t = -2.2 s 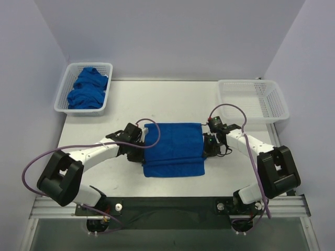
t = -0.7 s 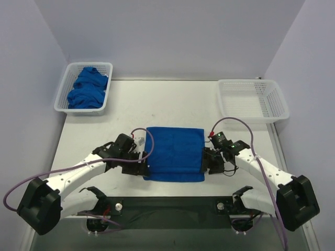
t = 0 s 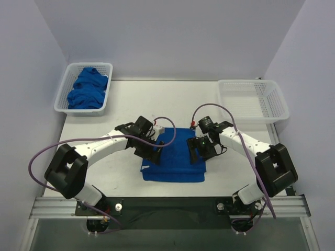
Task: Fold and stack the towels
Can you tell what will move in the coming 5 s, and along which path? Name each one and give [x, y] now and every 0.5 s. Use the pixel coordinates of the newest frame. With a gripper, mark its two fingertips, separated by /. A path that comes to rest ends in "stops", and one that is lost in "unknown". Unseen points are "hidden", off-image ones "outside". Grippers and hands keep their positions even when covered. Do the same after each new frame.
robot's left gripper: [148, 159]/[160, 164] [152, 168]/[162, 173] [154, 173]/[162, 179] [153, 186]/[160, 193] [155, 185]/[163, 193] [150, 173]/[161, 177] [147, 172]/[153, 173] [138, 173]/[151, 173] [151, 128]/[158, 127] [149, 129]/[155, 128] [143, 127]/[152, 126]
robot's right gripper: [191, 163]/[200, 160] [190, 167]/[197, 165] [189, 170]/[195, 168] [191, 168]/[198, 165] [192, 170]/[196, 169] [200, 183]/[203, 182] [198, 177]/[199, 176] [201, 171]/[204, 171] [194, 123]/[195, 123] [197, 129]/[198, 129] [199, 129]/[200, 129]

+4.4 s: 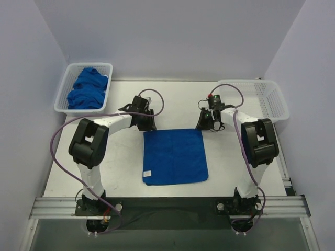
robot's left gripper: [150, 129]/[156, 128] [145, 127]/[153, 126] [149, 120]/[154, 119] [149, 133]/[152, 132] [145, 133]/[151, 131] [141, 131]/[152, 129] [137, 126]/[148, 128] [140, 128]/[148, 129] stops
robot's right gripper: [196, 128]/[196, 129] [199, 129]/[200, 129] [198, 124]/[199, 124] [198, 129]/[198, 129] [199, 131]/[199, 131] [199, 125]/[202, 126] [198, 122]/[203, 121] [194, 128]/[199, 127] [194, 129]/[196, 128] stops

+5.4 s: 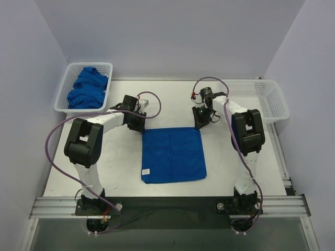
blue folded towel: [173, 155] [172, 154] [170, 139] [168, 143] [168, 148] [168, 151] [168, 151] stops
robot's left gripper: [141, 131]/[145, 132] [143, 130]/[144, 130] [142, 113]/[143, 113] [137, 120]/[137, 121] [135, 135]/[135, 135] [137, 152]/[137, 152] [136, 159]/[137, 159] [136, 147]/[136, 147] [134, 155]/[134, 155] [128, 161]/[143, 158] [146, 152]/[151, 152]
robot's right gripper: [195, 129]/[196, 128] [195, 127]/[195, 127] [196, 116]/[197, 115] [197, 121]/[197, 121] [195, 134]/[196, 134] [197, 142]/[198, 142] [196, 151]/[197, 151] [196, 145]/[196, 145] [195, 156]/[195, 156] [192, 158]/[200, 157] [188, 149]/[189, 149]

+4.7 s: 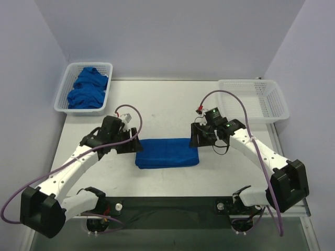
blue folded towel: [167, 153] [167, 153] [167, 154] [166, 154] [165, 153] [164, 153] [164, 153] [164, 153] [163, 152] [155, 151] [156, 151]
robot's left gripper: [133, 151]/[143, 149] [142, 165]/[145, 165] [136, 161]/[150, 161] [141, 143]/[145, 142] [138, 138]/[154, 138] [177, 139]/[192, 151] [189, 151]/[198, 163] [190, 155]/[198, 165] [190, 158]/[191, 159] [182, 155]/[183, 156] [182, 152]/[183, 153]
robot's right gripper: [189, 146]/[196, 145] [193, 165]/[193, 164] [193, 160]/[196, 160] [193, 140]/[194, 140] [197, 134]/[205, 136] [219, 143]/[236, 149] [224, 150]/[241, 157] [224, 152]/[241, 159] [215, 148]/[230, 155] [189, 144]/[199, 152] [179, 138]/[188, 146]

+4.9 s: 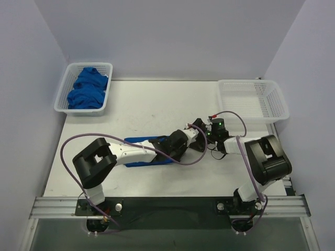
blue folded towel: [155, 151] [156, 150] [159, 149] [164, 146] [169, 144] [190, 125] [212, 109] [222, 98] [228, 94] [232, 95] [233, 97]
robot's left gripper: [181, 153]/[183, 154] [182, 150]/[184, 151] [183, 150]/[185, 151] [185, 148]/[186, 149] [170, 137]/[185, 143] [125, 137]/[142, 138] [123, 139]/[141, 139] [124, 139]/[141, 140] [124, 139]/[142, 140] [125, 140]/[142, 141] [126, 142]/[143, 143]
robot's right gripper: [180, 138]/[189, 146] [177, 141]/[184, 148] [175, 143]/[180, 148] [178, 148]/[179, 149] [185, 141]/[185, 142] [204, 110]/[204, 110] [227, 94]/[227, 94] [235, 79]/[236, 79] [242, 80]/[243, 80] [253, 83]/[254, 83] [254, 90]/[255, 90]

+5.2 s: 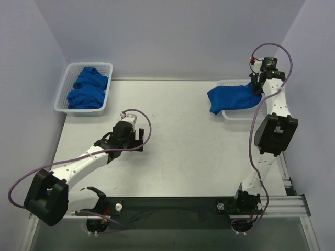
blue folded towel: [233, 98] [236, 100] [243, 103] [247, 106] stops
robot's left gripper: [126, 142]/[143, 144] [125, 144]/[142, 146] [125, 146]/[142, 147] [125, 147]/[142, 148] [125, 145]/[142, 146] [124, 136]/[142, 136] [119, 137]/[137, 137] [119, 138]/[137, 138] [107, 115]/[125, 109] [77, 95]/[92, 87] [90, 98]/[91, 97]
robot's right gripper: [256, 91]/[256, 90] [257, 93]/[258, 93] [258, 95]/[259, 94] [261, 94]/[264, 94] [257, 100]/[268, 98] [235, 98]/[238, 98] [222, 105]/[224, 106] [222, 101]/[224, 102] [228, 91]/[242, 96] [209, 126]/[225, 126] [209, 134]/[225, 134]

